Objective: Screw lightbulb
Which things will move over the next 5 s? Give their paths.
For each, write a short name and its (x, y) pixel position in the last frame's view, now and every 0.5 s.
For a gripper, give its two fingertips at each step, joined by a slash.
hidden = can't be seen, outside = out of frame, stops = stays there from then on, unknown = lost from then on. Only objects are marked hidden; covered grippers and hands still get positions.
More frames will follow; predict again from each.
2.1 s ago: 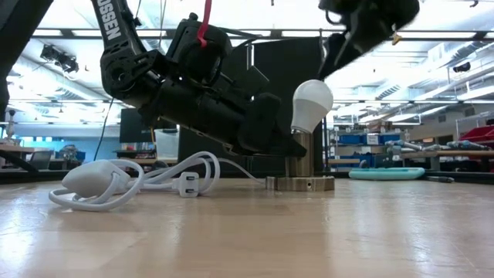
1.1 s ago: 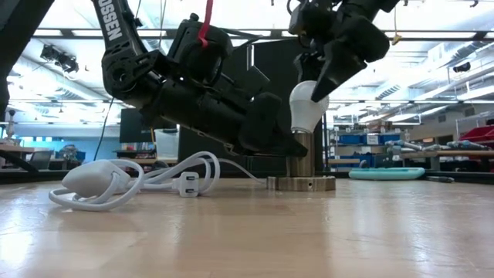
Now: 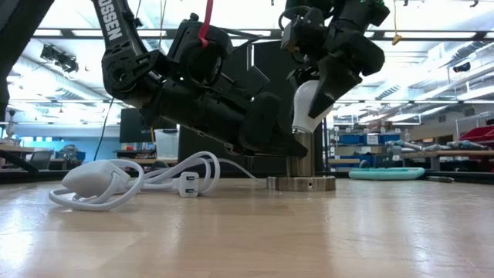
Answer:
white light bulb: (311, 108) (312, 109) (383, 162) (420, 168) (425, 168) (429, 168) (432, 168) (409, 155) (362, 116) (309, 64) (290, 35)
robot's left gripper: (295, 156)/(305, 155) (295, 156)/(304, 156) (295, 156)/(305, 155) (294, 158)/(304, 157) (295, 158)/(304, 157) (295, 158)/(304, 157) (295, 158)/(304, 157) (295, 158)/(304, 157) (290, 160)/(302, 164) (272, 122)/(284, 126) (244, 73)/(253, 63)
robot's right gripper: (309, 116)/(291, 120) (303, 110)/(287, 114) (309, 119)/(292, 123) (402, 120)/(381, 122) (418, 153)/(390, 153) (437, 175)/(406, 174) (432, 185)/(402, 182) (402, 175)/(390, 174) (346, 106)/(340, 111) (287, 46)/(286, 58) (275, 4)/(275, 18)

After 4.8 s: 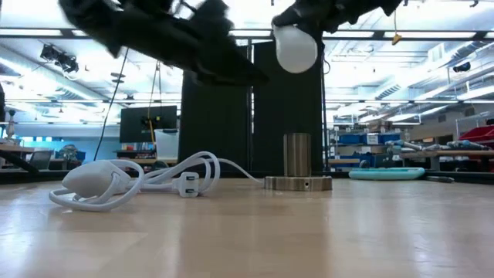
white light bulb: (294, 46) (283, 18) (272, 8) (273, 4) (286, 38) (312, 53) (324, 66) (317, 65) (310, 72) (307, 72) (303, 75)
robot's left gripper: (255, 83)/(265, 79) (255, 65)/(266, 53) (274, 61)/(286, 46) (275, 65)/(284, 55) (268, 69)/(279, 66) (264, 70)/(272, 80) (267, 72)/(270, 89) (263, 84)/(266, 100) (273, 83)/(275, 98) (287, 78)/(294, 104) (292, 69)/(301, 94)
robot's right gripper: (276, 22)/(275, 36) outside/(286, 4) outside outside (278, 5)/(278, 23) (290, 61)/(293, 80) (296, 86)/(307, 101) (286, 94)/(303, 105) (282, 99)/(297, 110) (279, 88)/(295, 101) (276, 91)/(291, 104)

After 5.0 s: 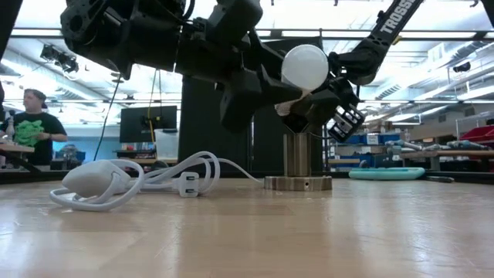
white light bulb: (303, 75) (305, 73) (307, 73) (307, 75) (309, 72) (308, 75) (305, 80) (306, 64) (311, 37) (311, 32) (307, 45)
robot's left gripper: (292, 69)/(301, 94) (294, 69)/(301, 90) (296, 71)/(303, 90) (295, 74)/(303, 92) (295, 71)/(303, 88) (293, 75)/(302, 87) (288, 84)/(299, 94) (291, 71)/(304, 73) (295, 44)/(307, 35) (290, 51)/(298, 40) (293, 68)/(298, 56)
robot's right gripper: (276, 91)/(291, 104) (276, 89)/(291, 103) (275, 84)/(292, 100) (272, 86)/(288, 103) (264, 81)/(285, 107) (262, 81)/(276, 107) (288, 51)/(296, 80) (312, 11)/(309, 38) outside/(308, 8) (332, 10)/(320, 27) (342, 39)/(320, 41)

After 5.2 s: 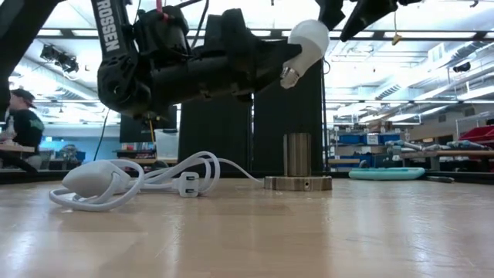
white light bulb: (306, 50) (311, 37) (313, 48) (313, 49) (312, 51) (311, 52) (307, 63) (303, 89) (305, 104) (307, 106) (308, 107)
metal lamp socket base: (298, 166) (298, 166) (298, 166) (298, 166) (298, 166) (298, 166) (298, 166) (299, 166) (302, 166) (306, 166) (308, 166)
robot's left gripper: (295, 63)/(299, 50) (302, 53)/(301, 37) (306, 64)/(306, 48) (307, 66)/(306, 51) (306, 68)/(306, 53) (300, 75)/(297, 61) (276, 92)/(273, 81) (270, 126)/(270, 121) (279, 137)/(282, 135) (292, 151)/(300, 148) (301, 152)/(308, 151)
robot's right gripper: (341, 39)/(315, 39) (336, 29)/(296, 29) (321, 62)/(286, 59) (317, 63)/(289, 61) (317, 62)/(289, 60) (319, 63)/(291, 62) (308, 75)/(284, 76) (303, 100)/(280, 100) (303, 114)/(279, 113) (304, 122)/(281, 122) (309, 125)/(285, 125)

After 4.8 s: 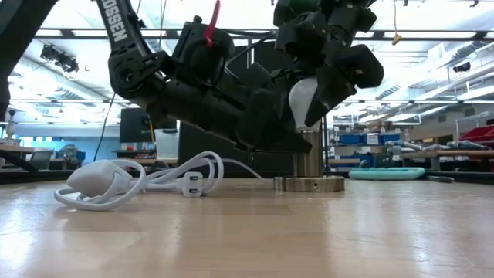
robot's right gripper: (306, 124)/(282, 123) (311, 123)/(286, 123) (313, 121)/(288, 122) (313, 120)/(289, 122) (311, 110)/(287, 115) (311, 119)/(288, 125) (304, 122)/(288, 127) (291, 113)/(286, 121) (296, 123)/(289, 129) (298, 123)/(287, 130) (308, 113)/(293, 121)

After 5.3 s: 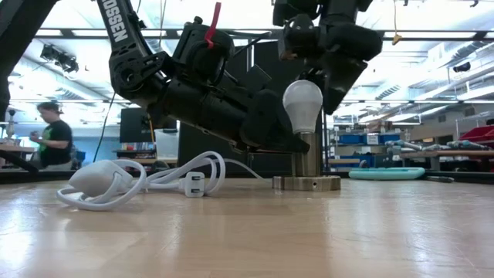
robot's right gripper: (328, 114)/(310, 122) (336, 119)/(321, 127) (331, 128)/(324, 136) (317, 126)/(309, 135) (314, 117)/(301, 130) (317, 120)/(304, 133) (339, 113)/(322, 127) (327, 112)/(318, 125) (308, 116)/(300, 130) (300, 111)/(294, 127) (298, 114)/(294, 124)

